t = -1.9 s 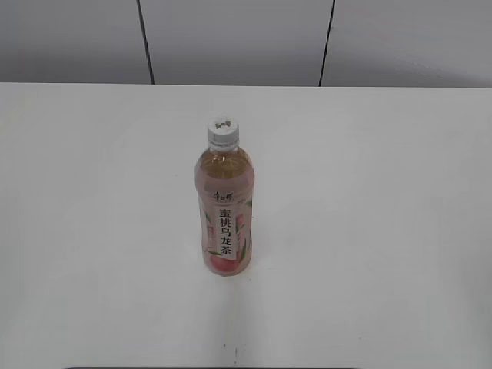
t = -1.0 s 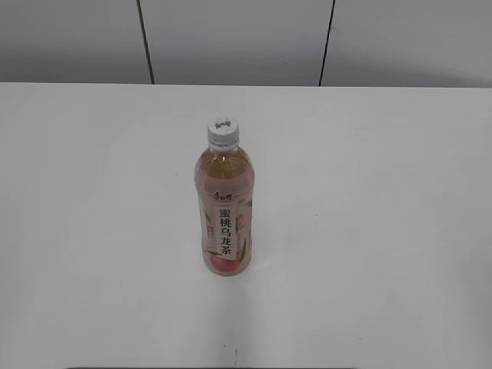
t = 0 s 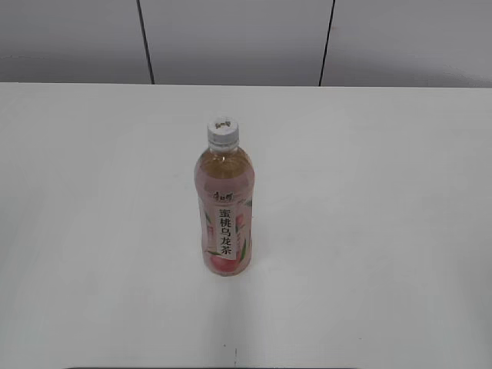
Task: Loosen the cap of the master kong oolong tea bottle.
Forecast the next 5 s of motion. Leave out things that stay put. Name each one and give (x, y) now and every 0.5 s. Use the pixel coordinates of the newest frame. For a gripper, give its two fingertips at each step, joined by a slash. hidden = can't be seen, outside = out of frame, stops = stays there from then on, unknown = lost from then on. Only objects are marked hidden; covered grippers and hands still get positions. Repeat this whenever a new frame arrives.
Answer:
robot's left gripper: outside outside outside (68, 67)/(85, 71) (144, 112)/(155, 119) (176, 162)/(182, 176) (180, 171)/(191, 208) (210, 162)/(226, 196) (231, 164)/(250, 195) (252, 163)/(269, 192) (254, 166)/(268, 191)

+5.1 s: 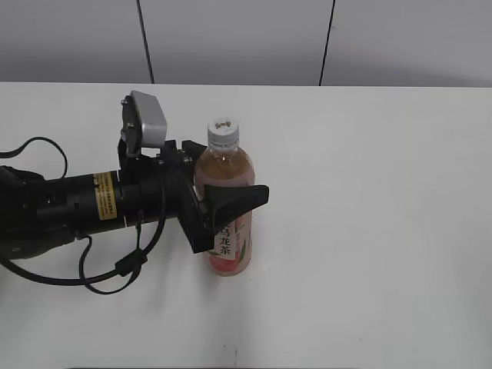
robot's right gripper: outside outside outside outside (371, 51)/(391, 34) (239, 121)/(267, 106) (204, 110)/(245, 98) (197, 122)/(237, 111) (208, 133)/(244, 122) (210, 135)/(244, 124) (213, 134)/(237, 127)

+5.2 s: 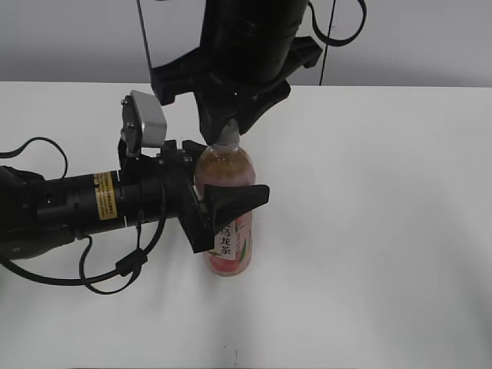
robot's right gripper: (211, 135)/(234, 128) (212, 140)/(227, 126) (221, 143)/(218, 122) (229, 142)/(210, 123) (230, 136)/(203, 130) (232, 137)/(205, 125) (239, 151)/(205, 110) (215, 146)/(232, 108) (204, 137)/(241, 117) (207, 141)/(238, 129) (212, 142)/(229, 129)

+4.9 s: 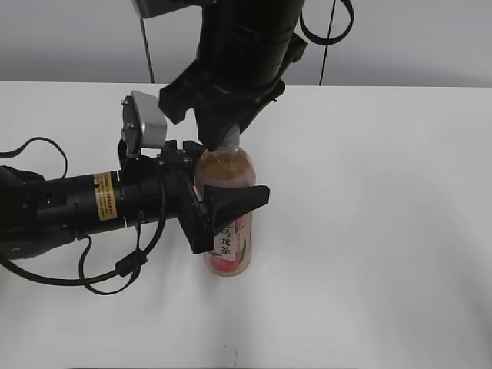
white bottle cap: (224, 134) hidden hidden hidden (224, 132) (227, 130) (228, 128) (227, 126) (230, 113) (235, 102) hidden
robot's right gripper: (211, 141)/(230, 130) (220, 146)/(219, 125) (230, 144)/(209, 127) (234, 138)/(208, 130) (236, 133)/(209, 131) (238, 128)/(212, 128) (239, 127)/(213, 127) (234, 128)/(208, 132) (235, 113)/(208, 112) (280, 99)/(258, 84) (370, 157)/(368, 141)

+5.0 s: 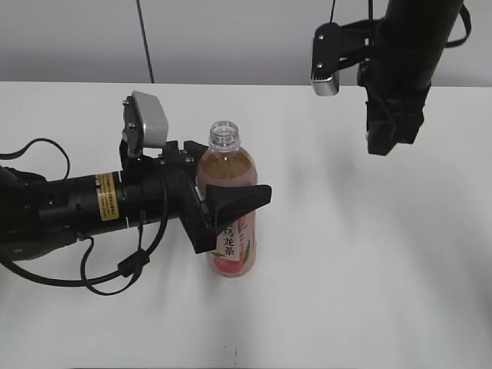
white bottle cap: hidden (394, 231) (382, 254) stops
robot's left gripper: (255, 166)/(269, 190) (255, 164)/(269, 188) (254, 164)/(269, 187) (254, 164)/(269, 187) (252, 161)/(271, 192) (252, 130)/(272, 163) (244, 77)/(267, 108) (175, 39)/(210, 69) (32, 127)/(82, 128) outside outside
robot's right gripper: (368, 150)/(363, 134) (378, 237)/(388, 226) (357, 261)/(385, 242) (408, 255)/(446, 239) outside outside outside outside outside outside outside

